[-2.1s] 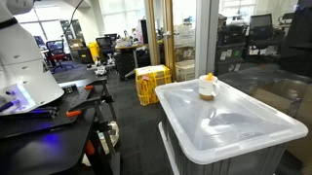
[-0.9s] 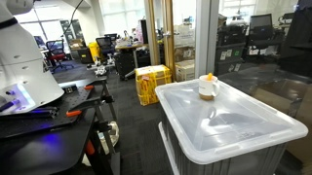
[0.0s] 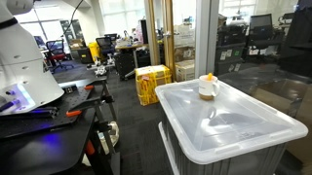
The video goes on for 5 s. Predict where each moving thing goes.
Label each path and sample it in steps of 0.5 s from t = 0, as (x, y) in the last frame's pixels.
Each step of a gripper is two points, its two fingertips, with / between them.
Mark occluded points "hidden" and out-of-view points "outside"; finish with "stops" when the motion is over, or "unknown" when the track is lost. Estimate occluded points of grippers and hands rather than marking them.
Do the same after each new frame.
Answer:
gripper: outside outside outside/(180, 7) (215, 17)/(188, 24) (219, 29)/(193, 34) (219, 30)/(192, 35) (220, 37)/(195, 41) (218, 46)/(196, 48) (217, 54)/(198, 55) (220, 60)/(202, 60) (220, 69)/(204, 68)

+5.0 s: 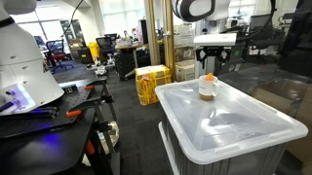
orange marker: (208, 85) (208, 85) (208, 85) (208, 85) (208, 85) (208, 85) (208, 84) (209, 82) (209, 81) (210, 72) (210, 64)
gripper: (220, 69)/(204, 68) (214, 72)/(202, 71) (212, 73)/(201, 72) (212, 76)/(202, 74) (213, 77)/(203, 76) (212, 79)/(203, 77) (212, 81)/(204, 79) (210, 81)/(207, 80) (212, 78)/(208, 78) (215, 71)/(211, 71) (214, 61)/(210, 62)

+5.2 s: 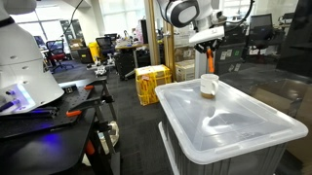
orange marker: (210, 60) (216, 57) (221, 54) (227, 52) (231, 56) (234, 62) (233, 71) (228, 79) (228, 100) (235, 119) (235, 119)
gripper: (212, 57)/(209, 58) (214, 47)/(210, 48) (221, 45)/(217, 46) (233, 44)/(228, 45) (241, 49)/(236, 48) (243, 53)/(238, 51) (245, 66)/(241, 63) (238, 76)/(235, 73) (237, 83)/(233, 78) (246, 84)/(232, 70) (247, 68)/(229, 58)

